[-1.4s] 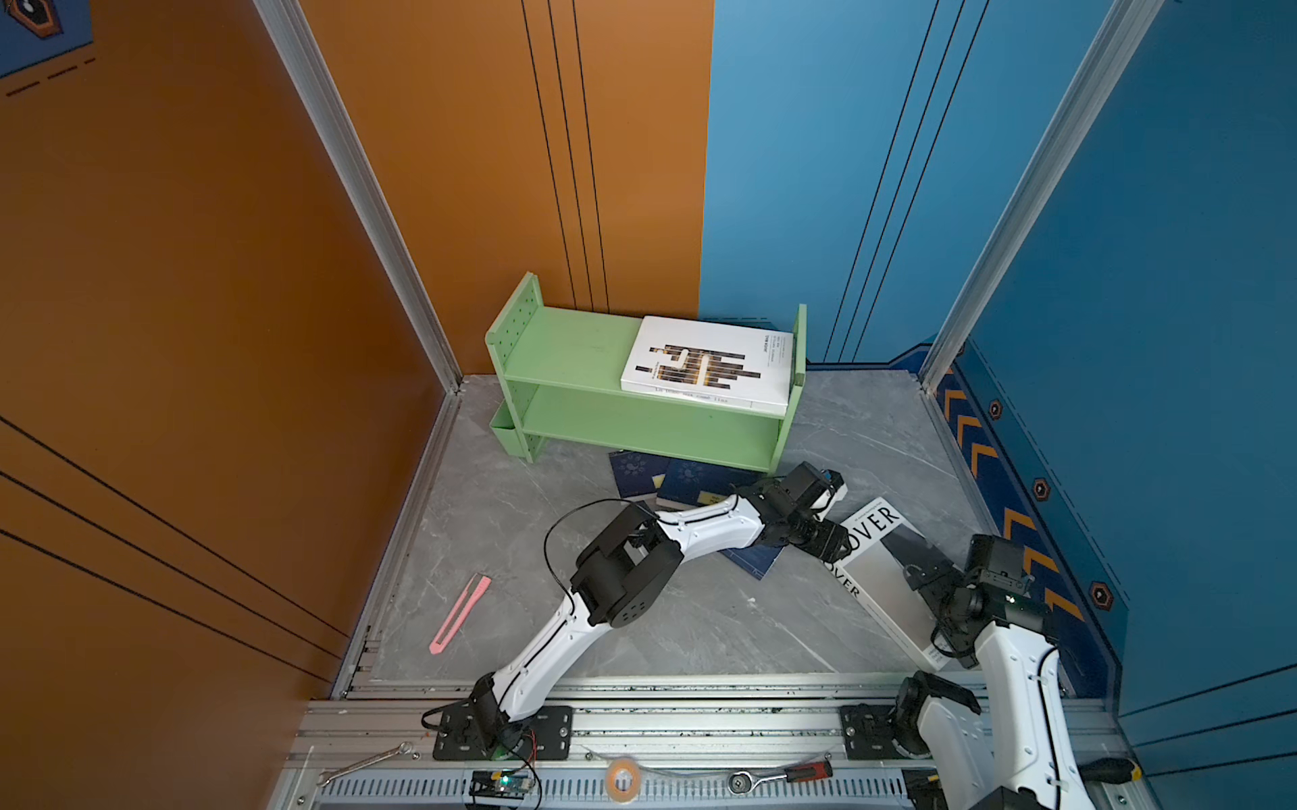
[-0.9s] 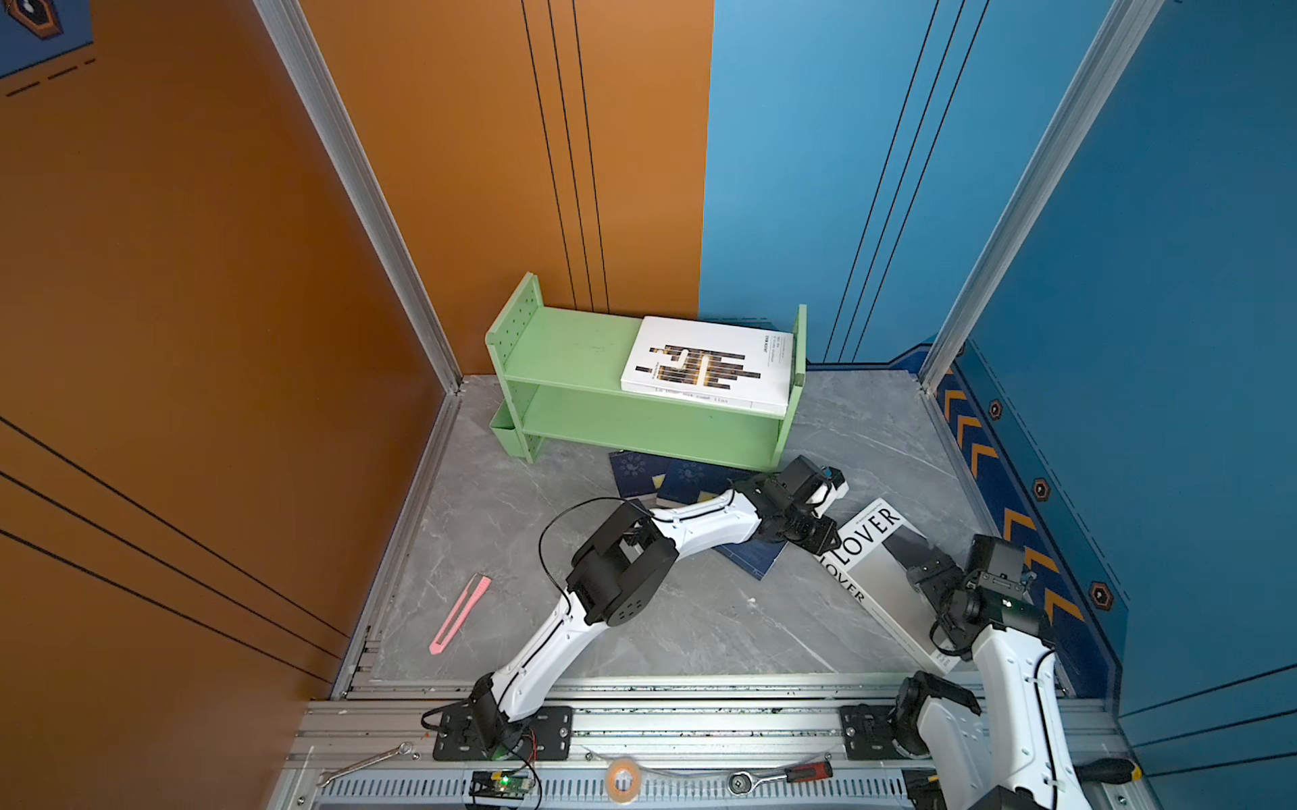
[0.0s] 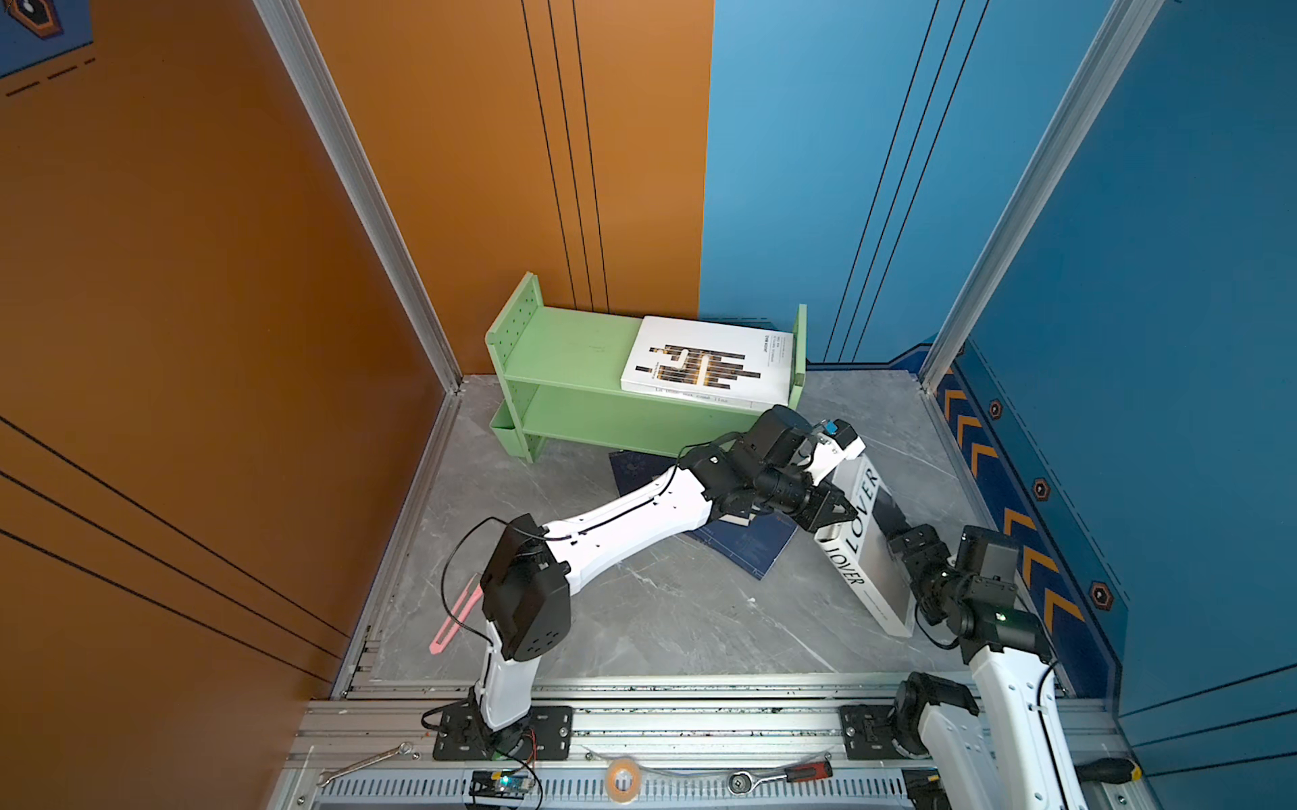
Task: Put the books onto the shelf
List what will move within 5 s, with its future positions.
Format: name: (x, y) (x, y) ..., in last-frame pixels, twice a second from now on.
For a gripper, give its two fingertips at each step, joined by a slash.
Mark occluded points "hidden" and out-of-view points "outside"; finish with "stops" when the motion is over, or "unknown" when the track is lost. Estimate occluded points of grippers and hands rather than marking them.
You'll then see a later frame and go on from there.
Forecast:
white LOVER book: (875, 543) (862, 552) (849, 561) (841, 564) (839, 557) (844, 544) (847, 537) (847, 541) (835, 539) (813, 528) (811, 521)
robot's left gripper: (855, 517)/(856, 517) (819, 498)/(825, 502) (748, 544)/(786, 555) (765, 542)/(809, 548) (771, 542)/(808, 548) (803, 528)/(831, 536) (806, 528)/(831, 533) (802, 535)/(836, 549) (809, 515)/(851, 540) (806, 503)/(854, 535) (786, 507)/(835, 544)
robot's right gripper: (893, 533)/(917, 583) (857, 522)/(886, 568) (906, 531)/(942, 580) (882, 553)/(921, 598) (875, 547)/(913, 591) (870, 533)/(901, 577) (869, 531)/(896, 577) (868, 531)/(895, 575) (847, 529)/(866, 574) (823, 537)/(840, 581) (824, 542)/(841, 587)

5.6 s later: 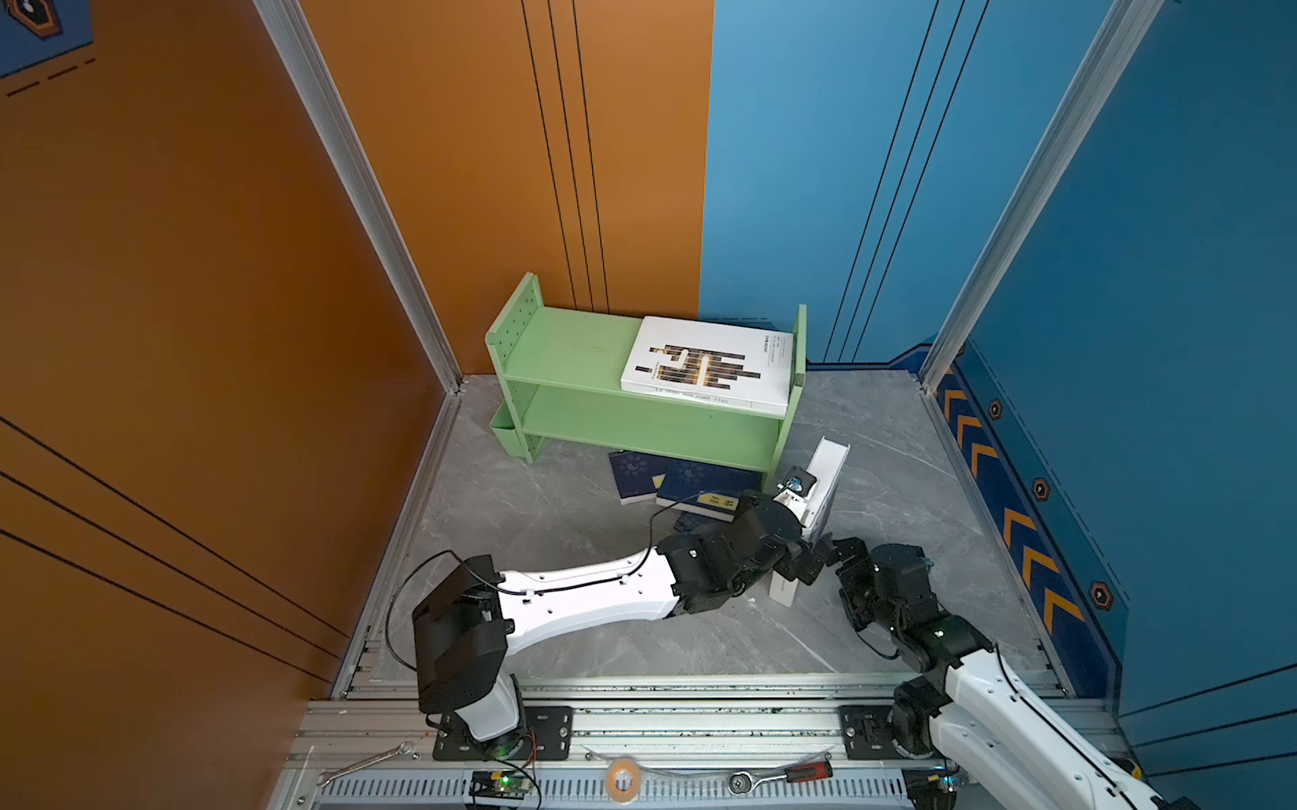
white LOVER book: (811, 520) (819, 518) (816, 518) (815, 518) (815, 518) (775, 483) (673, 364) (650, 312) (688, 313) (710, 321) (714, 327)
robot's left gripper: (777, 501)/(830, 537) (781, 510)/(834, 549) (791, 521)/(831, 550) (800, 524)/(827, 545) (795, 518)/(817, 535) (742, 457)/(763, 468) (615, 348)/(626, 341) (597, 320)/(599, 308) (643, 324)/(647, 311) (664, 334)/(668, 321) (671, 347)/(678, 329)
robot's right gripper: (822, 544)/(841, 589) (822, 544)/(840, 589) (822, 543)/(840, 588) (822, 543)/(840, 588) (825, 537)/(843, 582) (906, 454)/(917, 487) (834, 402)/(866, 429) (770, 388)/(808, 404) (781, 349)/(831, 369) (772, 333)/(827, 353) (761, 346)/(817, 362)

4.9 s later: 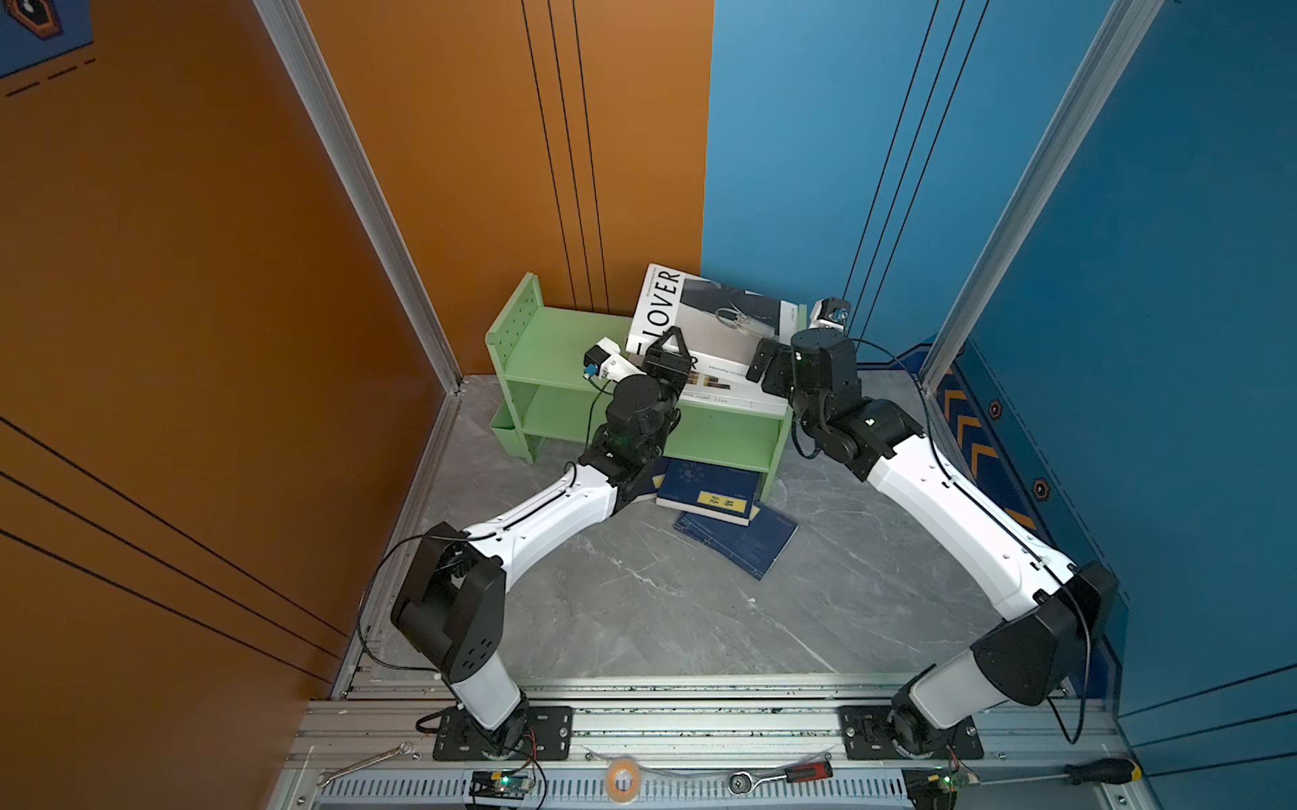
white LOVER book: (715, 326) (707, 336) (695, 350) (694, 352) (693, 352) (701, 350) (713, 352) (715, 348) stops
robot's left gripper: (672, 345)/(678, 328) (661, 357)/(676, 324) (606, 372)/(627, 331) (590, 332)/(619, 314) (602, 361)/(626, 348) (619, 355)/(630, 349) (635, 351)/(643, 347) (640, 346)/(646, 344) (644, 340)/(649, 337) stops

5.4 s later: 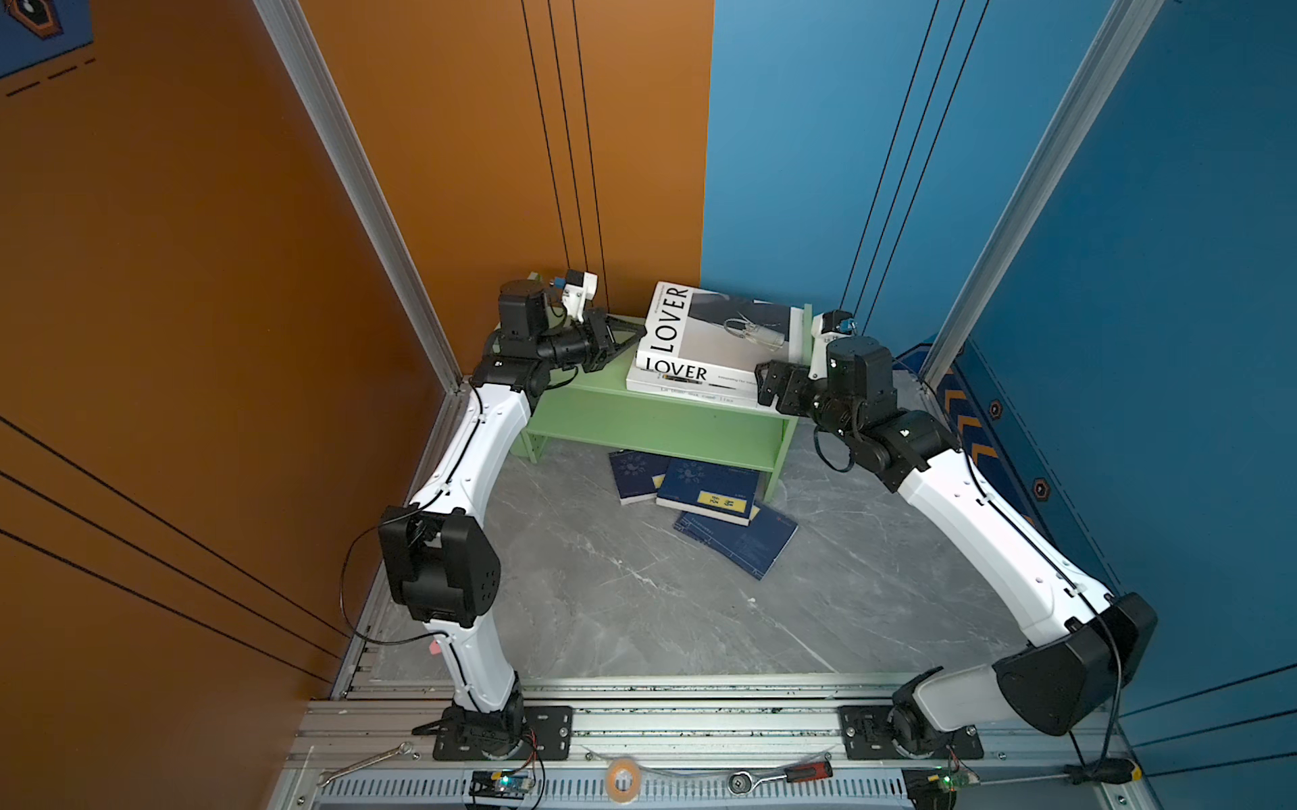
robot's left gripper: (647, 331)/(647, 331) (639, 335)/(639, 334) (625, 330)/(625, 330) (632, 337)/(632, 337) (635, 338)/(635, 336) (633, 333)/(634, 332) (640, 338)/(641, 337) (640, 338)/(640, 337) (638, 339)/(638, 338) (636, 345)/(638, 341) (603, 344)/(611, 324)
robot's right gripper: (758, 369)/(807, 377) (764, 376)/(813, 385) (787, 360)/(831, 372) (781, 364)/(824, 377) stops

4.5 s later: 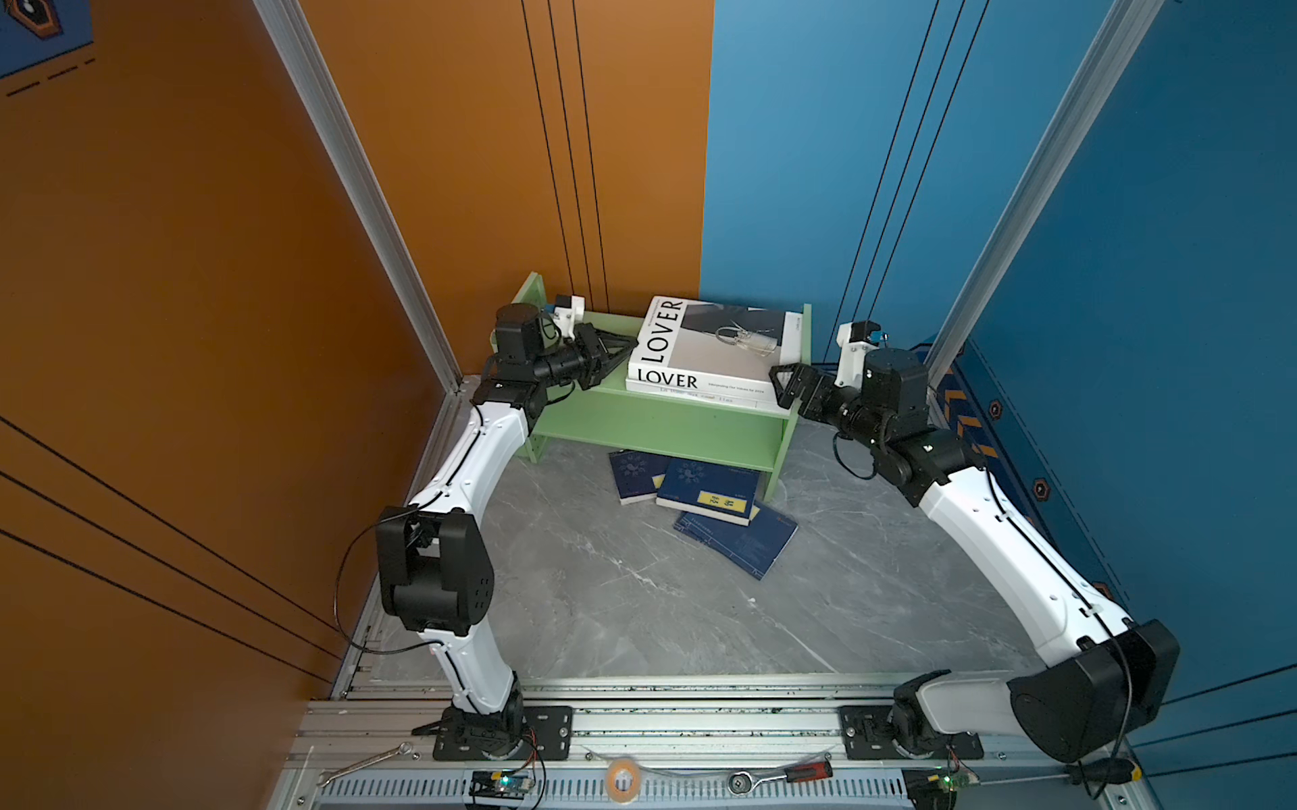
blue book with yellow label: (709, 490) (709, 490) (709, 490) (709, 490) (709, 490) (709, 490) (709, 490) (704, 492) (697, 494) (681, 503) (673, 524)
robot's left gripper: (636, 345)/(638, 341) (602, 344)/(611, 324) (528, 388)/(566, 369) (472, 465)/(523, 444) (588, 503)/(630, 491) (636, 529)/(661, 503) (668, 519)/(682, 493) (678, 507)/(684, 489) (665, 505)/(666, 501) (658, 510)/(659, 507) (636, 509)/(639, 507)
robot's right gripper: (773, 370)/(816, 384) (776, 363)/(822, 374) (834, 363)/(885, 379) (876, 433)/(932, 458) (835, 482)/(885, 508) (821, 483)/(870, 509) (835, 480)/(883, 508) (847, 488)/(896, 517) (836, 491)/(886, 518) (783, 493)/(832, 510) (738, 497)/(776, 501)

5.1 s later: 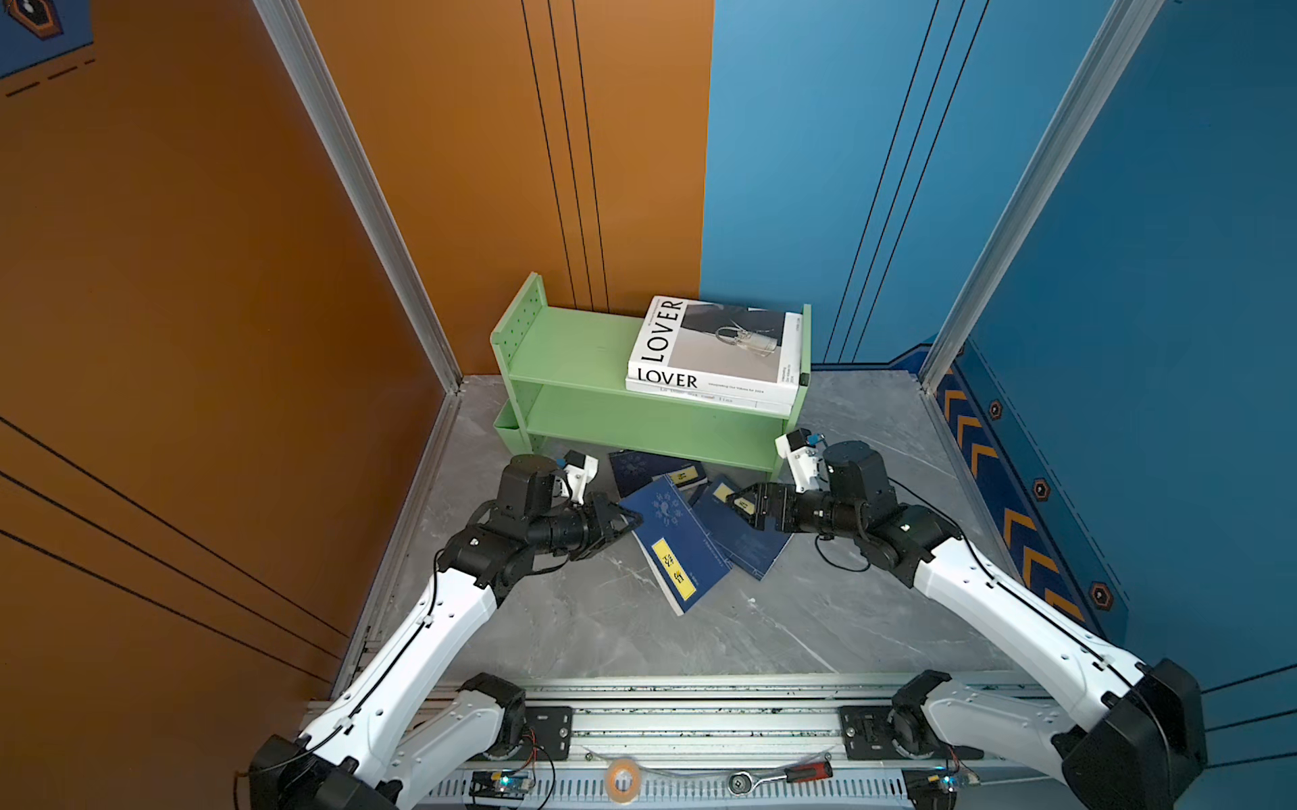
blue book with yellow label: (675, 545) (684, 531) (681, 515) (697, 511) (720, 498) (758, 462) (801, 403) (817, 379) (804, 374) (824, 360) (822, 358)
robot's left gripper: (638, 521)/(641, 519) (648, 507)/(651, 506) (645, 497)/(646, 496) (656, 493)/(657, 491) (652, 469)/(662, 461) (618, 458)/(641, 445) (649, 465)/(673, 464) (720, 454)/(742, 451) (755, 427)/(777, 424) (759, 426)/(779, 425) (769, 430)/(789, 433)
robot's right gripper: (727, 500)/(763, 502) (696, 509)/(720, 509) (695, 516)/(707, 517) (722, 520)/(727, 520) (731, 514)/(733, 515) (782, 476)/(783, 477) (816, 426)/(817, 427) (828, 405)/(828, 406) (813, 398)/(813, 400) (829, 385)/(829, 387) (840, 381)/(840, 383)

